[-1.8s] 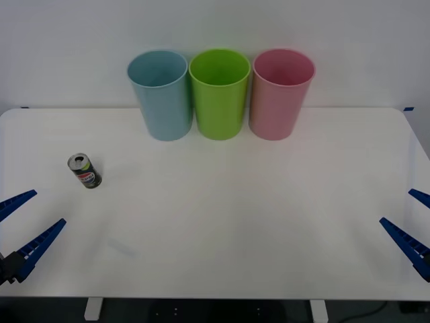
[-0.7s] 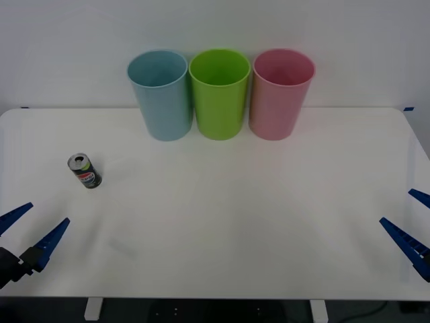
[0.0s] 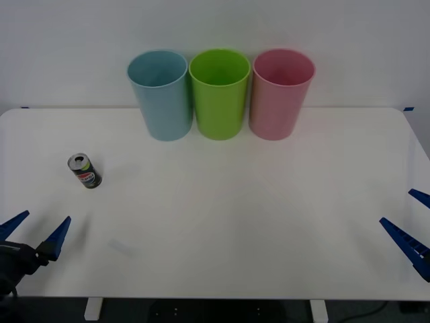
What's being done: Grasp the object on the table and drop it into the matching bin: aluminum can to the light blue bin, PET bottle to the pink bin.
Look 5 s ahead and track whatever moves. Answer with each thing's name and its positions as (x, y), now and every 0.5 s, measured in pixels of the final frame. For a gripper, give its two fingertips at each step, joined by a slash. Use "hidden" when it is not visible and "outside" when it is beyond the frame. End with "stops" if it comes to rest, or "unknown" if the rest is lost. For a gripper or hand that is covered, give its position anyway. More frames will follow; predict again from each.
black Pepsi aluminum can: (85, 171) (85, 171) (85, 171) (85, 171) (85, 171) (85, 171) (85, 171) (85, 170) (85, 168) (80, 159) (79, 142)
robot's left gripper: (65, 219)/(26, 213) (77, 209)/(40, 208) (88, 196)/(53, 197) (95, 184)/(61, 186) (99, 175)/(66, 179) (105, 170)/(73, 175) (107, 165)/(74, 170) (99, 166)/(83, 169) (92, 167)/(90, 167) (88, 156)/(86, 156) (88, 140)/(86, 140)

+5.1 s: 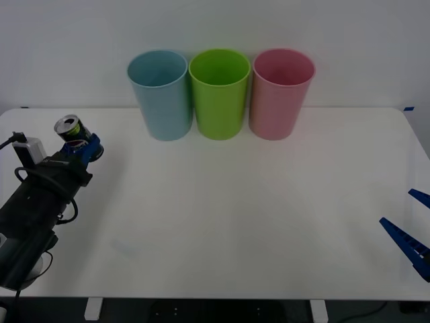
black Pepsi aluminum can: (79, 138) (92, 112) (104, 85) (115, 57) (130, 37) (143, 27) (149, 23) (155, 51) hidden hidden hidden
robot's left gripper: (89, 134)/(87, 134) (103, 107)/(101, 106) (111, 76)/(109, 75) (123, 48)/(121, 48) (138, 33)/(136, 33) (151, 26)/(148, 26) (155, 22)/(152, 22) (162, 21)/(143, 21) (171, 20)/(133, 23) (167, 23)/(132, 28) (158, 43)/(125, 44)

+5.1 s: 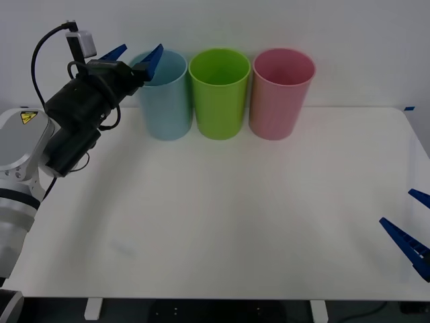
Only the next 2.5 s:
robot's left gripper: (158, 46)/(125, 47) (149, 81)/(120, 73) (98, 112)/(70, 99) (64, 145)/(35, 127) (52, 171)/(22, 149) (49, 186)/(19, 164)

